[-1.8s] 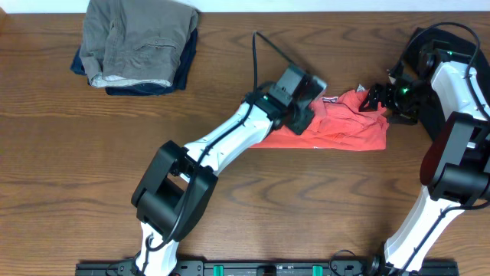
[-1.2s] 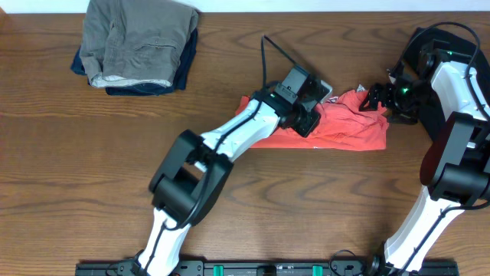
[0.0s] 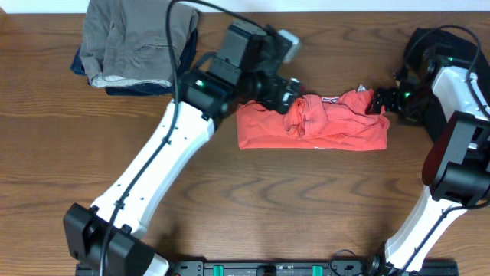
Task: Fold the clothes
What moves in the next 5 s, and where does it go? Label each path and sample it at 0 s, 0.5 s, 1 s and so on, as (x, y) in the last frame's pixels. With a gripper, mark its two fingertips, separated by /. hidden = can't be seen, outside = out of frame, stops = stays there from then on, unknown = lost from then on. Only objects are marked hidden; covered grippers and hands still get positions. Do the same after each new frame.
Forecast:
red t-shirt with lettering: (314, 123) (316, 123) (326, 121) (332, 113) (294, 121) (274, 140) (272, 146) stops
robot's left gripper: (267, 68)/(297, 89) (198, 75)/(232, 84) (179, 74)/(214, 81) (161, 73)/(197, 78) (157, 75)/(192, 82) (139, 76)/(175, 79) (136, 72)/(173, 76) (138, 78)/(174, 81) (186, 119)/(218, 119) (219, 159)/(254, 162) (230, 168)/(261, 155)
robot's right gripper: (367, 113)/(396, 123) (356, 119)/(366, 125) (389, 118)/(389, 118) (374, 82)/(374, 82) (283, 102)/(284, 101) (277, 131)/(277, 130) (240, 169)/(255, 159) (247, 135)/(263, 128) (323, 69)/(351, 74) (329, 70)/(358, 75) (332, 71)/(361, 76)

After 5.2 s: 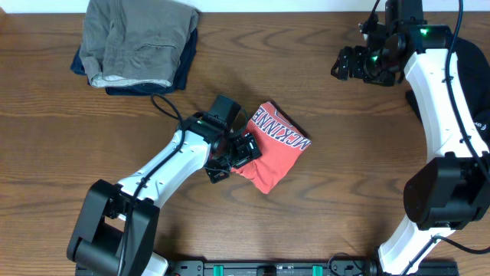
red t-shirt with lettering: (269, 146) (269, 146) (276, 142) (269, 112) (256, 75) (209, 26) (139, 15) (129, 31) (128, 34) (129, 39) (126, 40)
robot's left gripper: (231, 172)/(261, 155) (239, 167)/(266, 149) (259, 152)/(260, 152) (251, 117)/(252, 116) (245, 76)/(247, 75) (194, 26)/(195, 26) (133, 17)/(134, 16) (131, 54)/(139, 41) (104, 47)/(128, 29) (76, 18)/(117, 12) (107, 10)/(143, 13)

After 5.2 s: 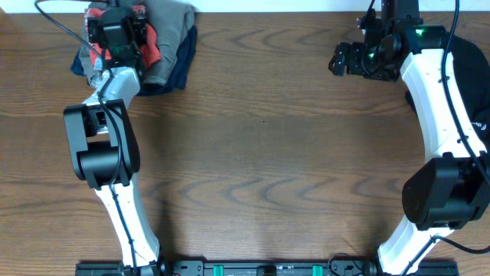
red t-shirt with lettering: (122, 40) (112, 41) stops
folded grey garment: (135, 42) (125, 41) stops
robot's left gripper: (90, 19)/(125, 20) (89, 34)/(122, 31) (73, 23)/(110, 19) outside outside (49, 49)/(99, 48) (53, 59)/(102, 59) stops
robot's right gripper: (330, 66)/(364, 70) (330, 65)/(364, 69) (333, 56)/(368, 58) (377, 3)/outside (382, 6)/outside (381, 5)/outside (361, 90)/(409, 82) (351, 147)/(393, 141) (346, 158)/(386, 152) stops

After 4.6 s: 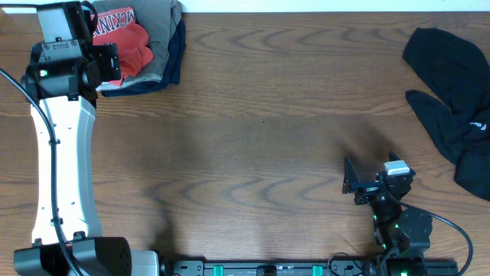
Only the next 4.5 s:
robot's left gripper: (53, 59)/(102, 59) (53, 59)/(102, 59) (97, 47)/(141, 46) (123, 106)/(164, 106) (131, 149)/(171, 149) (131, 155)/(171, 154) stops

